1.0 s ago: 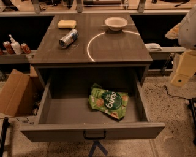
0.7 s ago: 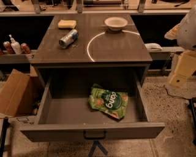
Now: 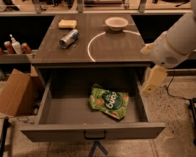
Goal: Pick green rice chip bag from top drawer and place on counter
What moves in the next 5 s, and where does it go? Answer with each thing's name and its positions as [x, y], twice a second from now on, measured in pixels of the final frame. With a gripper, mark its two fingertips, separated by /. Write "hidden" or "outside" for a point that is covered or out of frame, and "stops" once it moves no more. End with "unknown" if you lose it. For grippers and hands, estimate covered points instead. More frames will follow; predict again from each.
green rice chip bag: [108, 102] [108, 102] [108, 102] [108, 102] [108, 102] [108, 102] [108, 102] [108, 102] [108, 101] [114, 97] [121, 92]
robot gripper with yellow fingers: [144, 95]/[141, 51] [127, 105]/[124, 66] [119, 109]/[118, 73] [117, 110]/[117, 76] [113, 113]/[116, 81] [110, 114]/[114, 85] [107, 113]/[110, 89] [106, 111]/[109, 93] [108, 106]/[109, 94] [115, 102]/[116, 91] [122, 98]/[123, 85]

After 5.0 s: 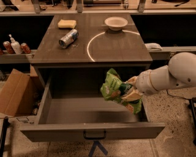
green rice chip bag: [121, 92] [122, 88] [124, 72] [126, 56] [127, 45] [127, 37] [125, 35] [123, 35] [123, 36] [124, 35] [125, 38]
robot gripper with yellow fingers: [122, 98]/[123, 85] [123, 95]/[124, 81] [125, 80]/[126, 65] [127, 65]/[128, 49] [127, 54]/[129, 39] [126, 46]/[129, 32] [123, 43]/[127, 30] [122, 43]/[126, 30] [121, 42]/[125, 31] [121, 42]/[126, 31] [121, 44]/[130, 27]

